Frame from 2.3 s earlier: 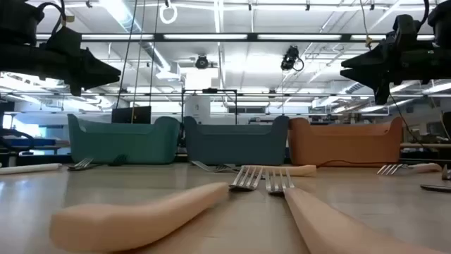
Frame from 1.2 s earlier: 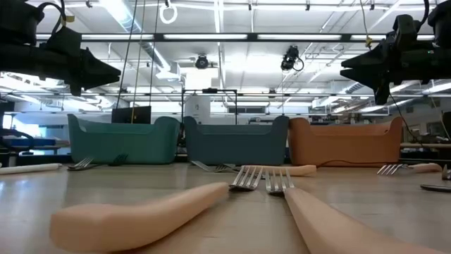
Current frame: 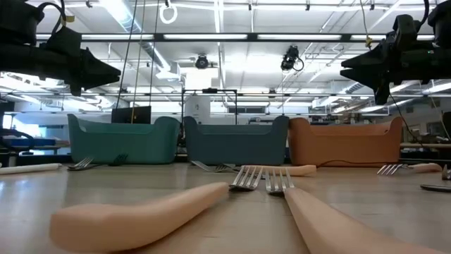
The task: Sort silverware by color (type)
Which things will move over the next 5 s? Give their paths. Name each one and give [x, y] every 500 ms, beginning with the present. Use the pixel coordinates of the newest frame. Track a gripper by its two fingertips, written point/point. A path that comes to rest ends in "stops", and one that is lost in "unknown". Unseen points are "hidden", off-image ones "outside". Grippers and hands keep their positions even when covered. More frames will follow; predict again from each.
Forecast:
robot's left gripper: [120, 79]/[121, 74] [120, 79]/[121, 74] [120, 79]/[121, 74] [118, 78]/[121, 73] [118, 67]/[121, 61] [118, 67]/[121, 61] [116, 57]/[118, 49] [115, 59]/[118, 52] [110, 29]/[111, 19] [115, 1]/outside [117, 10]/[120, 1]
robot's right gripper: [341, 65]/[340, 74] [341, 65]/[340, 74] [340, 67]/[340, 75] [342, 54]/[342, 62] [342, 55]/[342, 63] [343, 57]/[343, 66] [343, 58]/[344, 67] [343, 61]/[343, 69] [361, 6]/[359, 16] [336, 11]/[338, 19] [338, 55]/[340, 66]

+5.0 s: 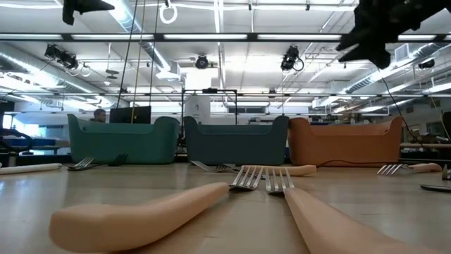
thin black cable tie: [356, 162] [356, 162] [356, 162] [356, 163] [353, 153] [328, 100] hidden hidden hidden hidden hidden
robot's left gripper: [117, 10]/[120, 1] [128, 24]/[131, 16] [129, 22]/[132, 14] [129, 22]/[132, 15] [128, 24]/[132, 16] [128, 24]/[132, 16] [128, 24]/[132, 16] [131, 18]/[132, 8] [91, 55]/[96, 44] [62, 101]/[72, 95] [50, 142]/[64, 139]
robot's right gripper: [338, 55]/[340, 66] [365, 111]/[367, 117] [353, 148]/[354, 149] [357, 177]/[358, 175] [355, 163]/[355, 164] [324, 99]/[324, 99] [339, 119]/[340, 118] [325, 108]/[327, 106] [315, 86]/[318, 85] stops

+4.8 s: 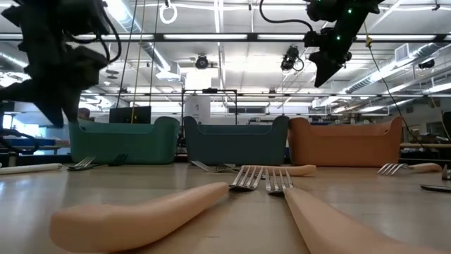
white-handled fork: [44, 167] [44, 167] [44, 167] [42, 167] [82, 121] [124, 77] [121, 100] [120, 119] hidden hidden hidden
robot's left gripper: [60, 128]/[72, 123] [54, 158]/[68, 155] [43, 171]/[57, 171] [44, 173]/[47, 173] [80, 129]/[83, 128] [134, 64]/[136, 64] [120, 101]/[122, 102] [123, 118]/[125, 121] [141, 102]/[145, 102] [167, 74]/[170, 72] [167, 72]/[170, 71]
robot's right gripper: [315, 86]/[318, 85] [315, 86]/[318, 85] [315, 86]/[318, 85] [315, 86]/[318, 85] [315, 86]/[318, 85] [313, 85]/[316, 84] [307, 83]/[310, 83] [304, 81]/[307, 81] [294, 69]/[295, 73] [283, 85]/[283, 90] [266, 118]/[267, 126]

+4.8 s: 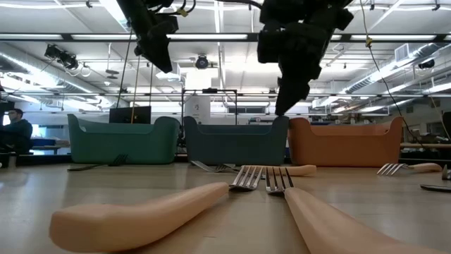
peach-handled fork: [258, 169] [258, 169] [258, 169] [258, 169] [258, 169] [258, 169] [258, 169] [260, 169] [271, 115] [254, 91] [243, 77]
dark metal fork: [241, 171] [241, 171] [241, 171] [241, 171] [241, 171] [241, 171] [241, 171] [243, 171] [276, 172] stops
robot's left gripper: [167, 72]/[170, 70] [167, 72]/[170, 70] [161, 73]/[164, 71] [140, 74]/[141, 72] [140, 71]/[141, 67] [143, 70]/[144, 67] [145, 70]/[146, 67] [145, 70]/[146, 67] [145, 70]/[146, 67] [159, 70]/[160, 68] [174, 67]/[176, 64]
robot's right gripper: [278, 107]/[277, 115] [264, 132]/[266, 140] [262, 138]/[266, 144] [263, 141]/[266, 143] [275, 158]/[278, 158] [270, 160]/[274, 160] [275, 184]/[280, 183] [279, 174]/[282, 174] [281, 114]/[284, 117] [255, 90]/[258, 93] [242, 78]/[245, 80]

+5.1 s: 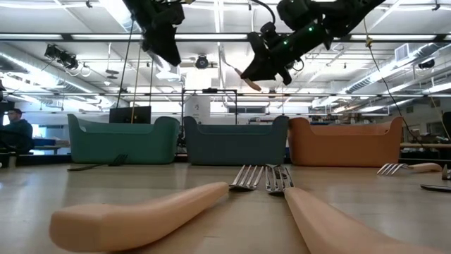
peach-handled fork: [241, 74] [243, 89] [243, 109] hidden hidden hidden hidden hidden hidden hidden hidden
robot's left gripper: [177, 65]/[180, 62] [193, 52]/[198, 48] [189, 57]/[194, 53] [188, 57]/[193, 53] [161, 68]/[166, 64] [100, 92]/[107, 88] outside/[0, 90] outside outside outside outside
robot's right gripper: [243, 76]/[246, 79] [242, 98]/[244, 99] [251, 117]/[253, 117] [251, 114]/[253, 113] [255, 83]/[258, 82] [269, 75]/[271, 74] [268, 78]/[271, 79] [257, 58]/[259, 63] [257, 46]/[259, 51] [258, 42]/[259, 47] [257, 42]/[258, 47]

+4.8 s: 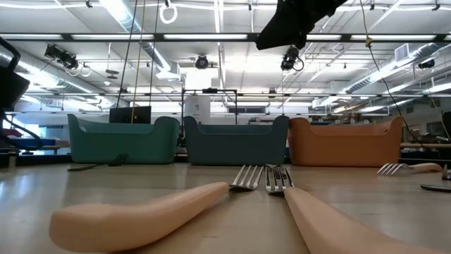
white-handled fork: hidden hidden hidden [142, 73] [192, 68] [172, 82] [148, 104] [133, 119] hidden hidden hidden
robot's left gripper: outside outside outside [151, 76]/[153, 73] [199, 63]/[202, 61] [173, 78]/[175, 77] [134, 105]/[136, 105] [128, 123]/[129, 125] [126, 115]/[129, 115] [137, 94]/[139, 92] [138, 94]/[139, 91]
robot's right gripper: [257, 42]/[258, 47] [257, 43]/[258, 48] [254, 49]/[256, 52] [263, 42]/[265, 44] [275, 31]/[278, 35] [266, 40]/[269, 45] [266, 42]/[269, 46] [266, 42]/[269, 46] [262, 36]/[265, 41] [275, 56]/[280, 63] [274, 77]/[284, 87]

